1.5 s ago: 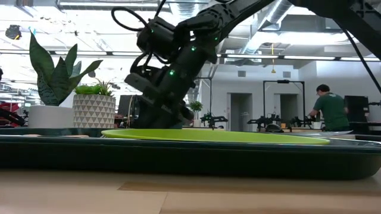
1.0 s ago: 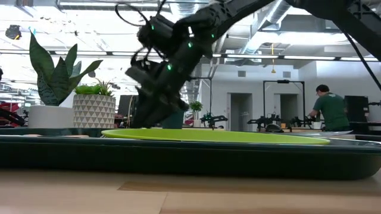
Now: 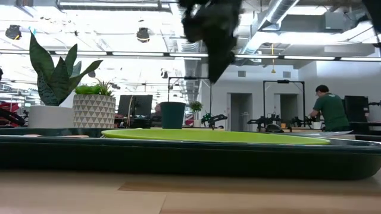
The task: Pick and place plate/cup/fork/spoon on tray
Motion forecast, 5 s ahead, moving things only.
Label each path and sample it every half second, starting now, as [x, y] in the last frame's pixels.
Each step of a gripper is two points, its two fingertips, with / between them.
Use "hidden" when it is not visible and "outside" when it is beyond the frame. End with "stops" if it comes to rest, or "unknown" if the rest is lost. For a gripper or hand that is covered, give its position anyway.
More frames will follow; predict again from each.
robot's left gripper: outside outside [111, 0]/outside [111, 0]/outside [111, 0]/outside [111, 0]/outside [110, 2]/outside [110, 3]/outside stops
robot's right gripper: [212, 83]/[213, 86] [167, 84]/[172, 87] [135, 126]/[148, 131] [128, 129]/[140, 134] [121, 126]/[129, 130] [122, 99]/[132, 105] [117, 105]/[127, 111] [114, 117]/[122, 121] [115, 112]/[115, 112] [116, 108]/[116, 108] [112, 118]/[113, 118]

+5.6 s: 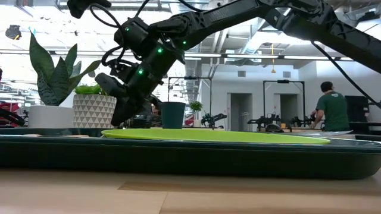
dark green cup: [173, 115] [173, 115] [173, 115] [173, 115] [173, 115] [173, 115] [173, 115] [173, 115] [173, 115] [154, 117] [133, 121]
metal fork: hidden [114, 133] [114, 133] [111, 132] [109, 131] stops
robot's right gripper: [114, 121]/[114, 121] [113, 130]/[113, 130] [113, 125]/[113, 125] [107, 126]/[107, 126] [105, 126]/[106, 127] [109, 125]/[110, 125] [108, 133]/[109, 133] [136, 97]/[139, 98] [176, 85]/[187, 89] [173, 108]/[185, 110] [167, 100]/[173, 101]

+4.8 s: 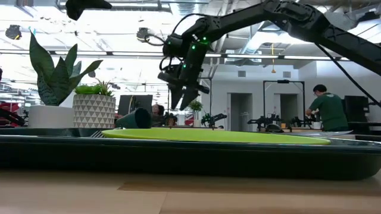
dark green cup: [135, 121] [130, 122] [130, 122] [130, 122] [131, 120] [164, 90] [182, 73] [185, 69] [185, 68] [180, 71] [188, 74]
robot's left gripper: [112, 7]/outside [108, 44]/[113, 40] [137, 83]/[144, 85] [136, 105]/[142, 109] [135, 110]/[136, 110] [162, 75]/[162, 75] [172, 60]/[172, 60] [175, 56]/[175, 56] [176, 56]/[176, 56] [169, 63]/[169, 63] [182, 61]/[182, 61]
robot's right gripper: [172, 107]/[180, 109] [170, 100]/[177, 101] [206, 27]/[212, 33] outside/[226, 7] outside/[227, 3] [229, 3]/[237, 9] [206, 26]/[216, 31] [199, 36]/[209, 41] [197, 34]/[207, 40] [230, 17]/[238, 27] outside

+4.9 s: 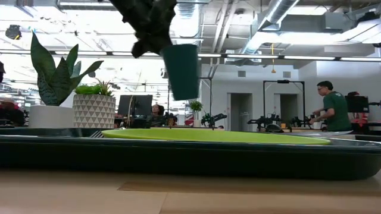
dark green cup: [182, 71] [213, 86] [231, 99] [232, 108] [231, 110] stops
robot's left gripper: [174, 60]/[174, 60] [205, 72]/[205, 72] [228, 85]/[228, 85] [225, 97]/[225, 97] [225, 98]/[225, 98] [227, 97]/[230, 94] [229, 70]/[236, 61] outside outside outside [101, 37]/[100, 25]
robot's right gripper: outside outside outside outside outside outside outside outside outside outside outside/[326, 11]

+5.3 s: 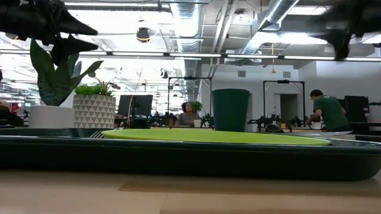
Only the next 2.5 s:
robot's left gripper: [97, 48]/[96, 36] [97, 49]/[97, 37] [96, 52]/[95, 41] [94, 60]/[93, 49] stops
robot's right gripper: [308, 17]/[305, 32] [293, 52]/[293, 64] [293, 56]/[293, 67] stops

